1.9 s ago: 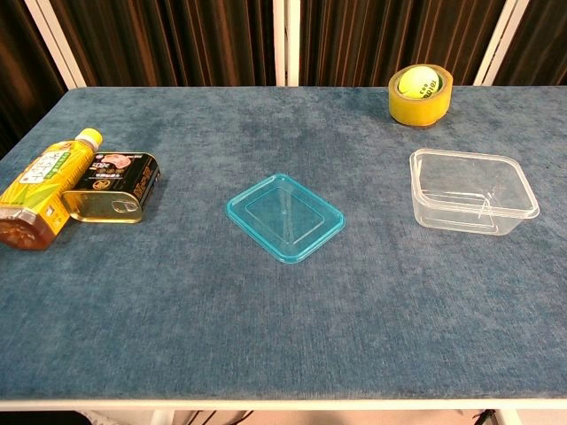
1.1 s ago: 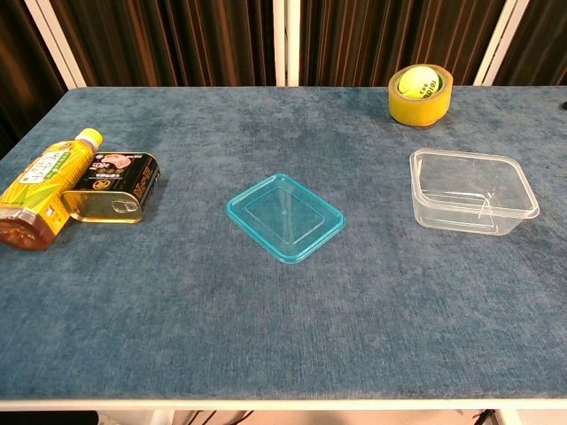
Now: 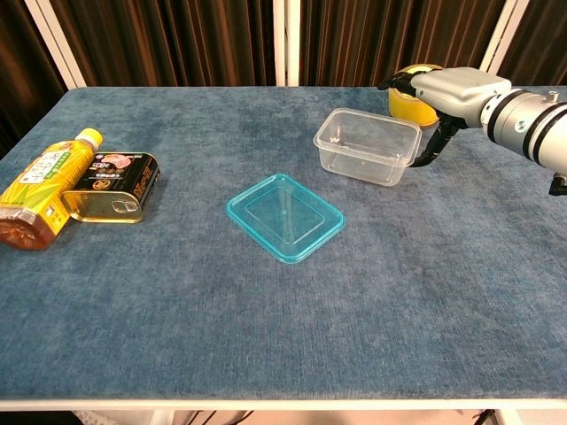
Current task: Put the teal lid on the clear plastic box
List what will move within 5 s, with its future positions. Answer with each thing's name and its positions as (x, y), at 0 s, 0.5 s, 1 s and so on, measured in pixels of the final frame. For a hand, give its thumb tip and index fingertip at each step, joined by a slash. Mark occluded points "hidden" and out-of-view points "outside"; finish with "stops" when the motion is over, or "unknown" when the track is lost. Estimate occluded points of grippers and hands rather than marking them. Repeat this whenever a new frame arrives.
teal lid: (285, 217) (285, 217) (285, 217) (285, 217) (285, 217) (287, 214) (294, 194) (315, 126) (361, 115) (371, 134) (367, 128)
left robot hand: outside (0, 115)/(43, 62) (143, 180)/(216, 124) (234, 225)/(323, 172) (242, 236)/(328, 189) (246, 237)/(326, 191) (252, 220)/(330, 168) (276, 159)/(348, 94) (334, 142)/(389, 90) (346, 159)/(395, 113) (345, 154)/(388, 107)
right robot hand: (410, 165)/(378, 88) (518, 130)/(496, 20) outside outside outside outside outside outside outside outside outside

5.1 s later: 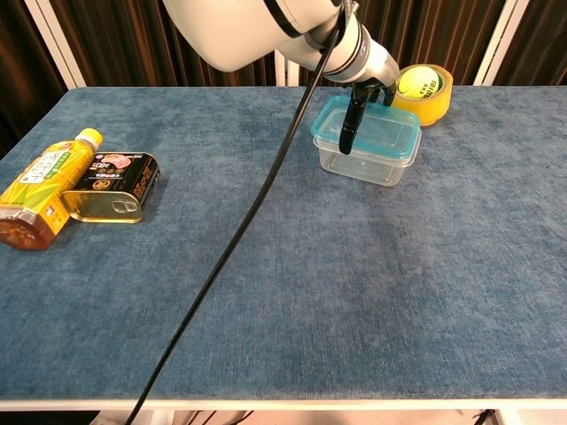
left robot hand: (345, 152)/(386, 105) (349, 155)/(389, 108) (350, 157)/(390, 109) (352, 159)/(389, 111) (353, 159)/(389, 110) (351, 160)/(390, 107) (349, 154)/(390, 98) (315, 154)/(363, 93) (331, 180)/(387, 123) (337, 195)/(393, 139) (334, 185)/(388, 128)

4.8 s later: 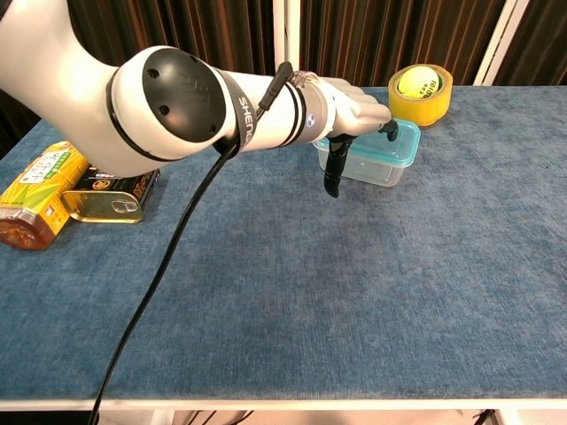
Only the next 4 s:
left robot hand: (336, 196)/(392, 140) (331, 174)/(384, 115) (311, 175)/(357, 120) (312, 179)/(362, 125) (283, 196)/(349, 139) (283, 209)/(345, 151) (243, 149)/(294, 73) (211, 102)/(254, 12) outside

